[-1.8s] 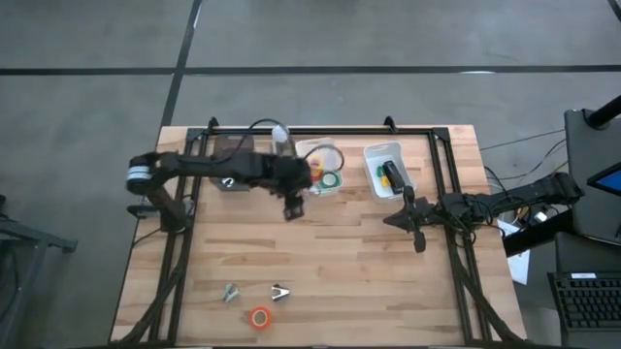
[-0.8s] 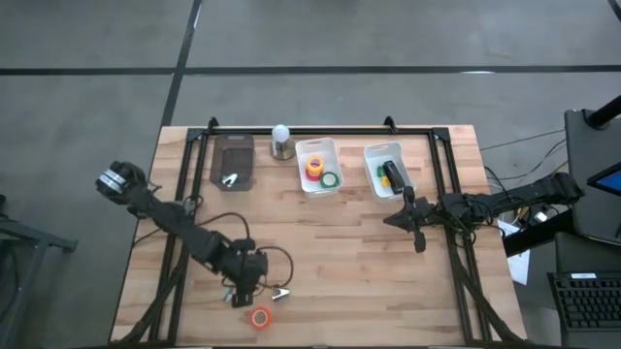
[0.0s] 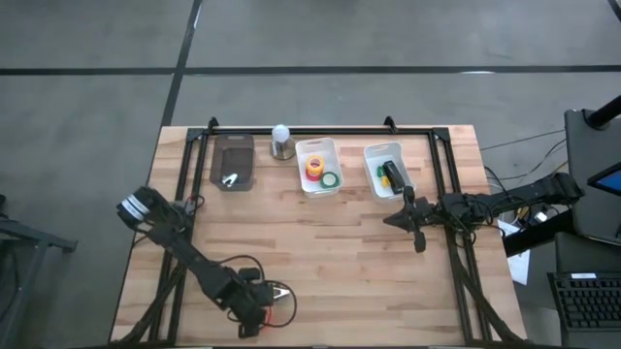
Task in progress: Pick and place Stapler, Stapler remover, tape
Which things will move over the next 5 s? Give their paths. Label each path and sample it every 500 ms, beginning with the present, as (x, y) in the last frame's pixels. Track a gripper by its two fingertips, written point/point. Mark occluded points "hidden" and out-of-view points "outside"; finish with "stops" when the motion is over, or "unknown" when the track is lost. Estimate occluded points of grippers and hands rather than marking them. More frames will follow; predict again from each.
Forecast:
orange tape roll: (260, 318) (260, 316) (267, 295) (288, 260) (316, 203) (319, 164) (323, 169) (327, 178) stops
robot's left gripper: (263, 305)/(263, 319) (263, 304)/(263, 308) (264, 291)/(264, 296) (288, 249)/(289, 253) (316, 191)/(317, 195) (309, 141)/(311, 143) (322, 162)/(324, 165) (324, 168)/(326, 171) (324, 170)/(327, 173) (320, 172)/(325, 180) (304, 225)/(304, 237)

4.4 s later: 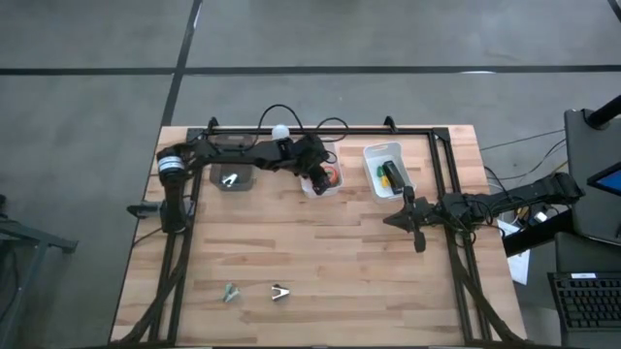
black staple remover: (279, 293) (279, 293) (279, 293) (279, 293) (279, 293) (279, 293) (280, 292) (280, 291) (273, 262) (264, 227) (247, 178)
robot's left gripper: (323, 168)/(328, 176) (309, 212)/(310, 223) (287, 258)/(284, 271) (274, 261)/(273, 273) (276, 275)/(276, 286) (280, 279)/(279, 290) (280, 281)/(280, 288) (282, 284)/(281, 285) (278, 274)/(278, 274) (262, 218)/(262, 218) (237, 171)/(237, 172)

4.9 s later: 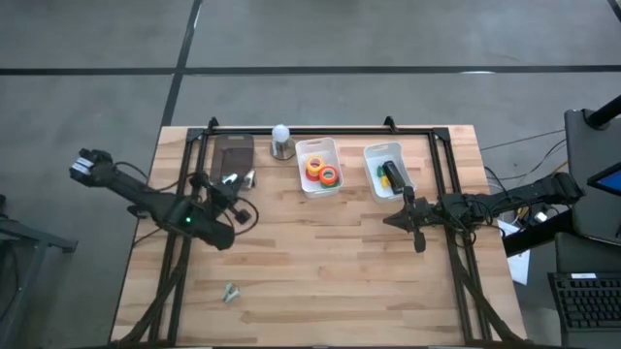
black staple remover: (248, 178) (242, 177) (236, 175) (233, 174) hidden hidden hidden (234, 186) stops
dark gray plastic bin: (232, 163) (232, 163) (232, 163) (233, 166) (236, 172) (242, 184) stops
teal staple remover: (229, 180) hidden hidden hidden hidden hidden hidden (241, 200) stops
robot's left gripper: (241, 177)/(241, 178) (224, 160)/(225, 161) (225, 164)/(226, 164) (226, 165)/(228, 165) (239, 178)/(243, 181) (246, 191)/(254, 199) (247, 230)/(249, 240) (227, 270)/(231, 280) (223, 282)/(229, 291) (225, 283)/(228, 289) (228, 284)/(229, 286)

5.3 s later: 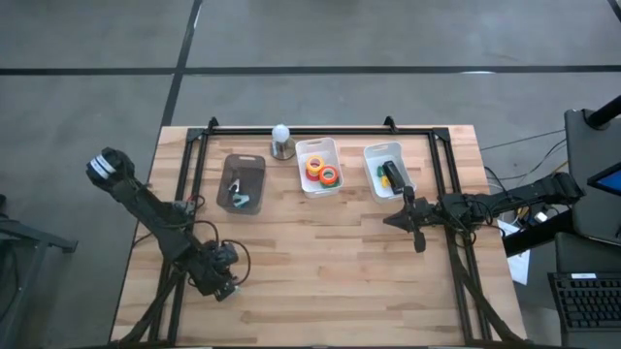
teal staple remover: (232, 288) (241, 269) (243, 223) (245, 186) hidden hidden hidden hidden hidden (249, 192) (249, 192)
robot's left gripper: (233, 280)/(233, 281) (249, 260)/(249, 260) (254, 211)/(255, 211) (243, 177)/(243, 177) (241, 176)/(242, 176) (242, 178)/(243, 179) (243, 178)/(244, 178) (274, 191)/(274, 191) (291, 213)/(291, 213) (278, 219)/(278, 219) (260, 218)/(260, 218)

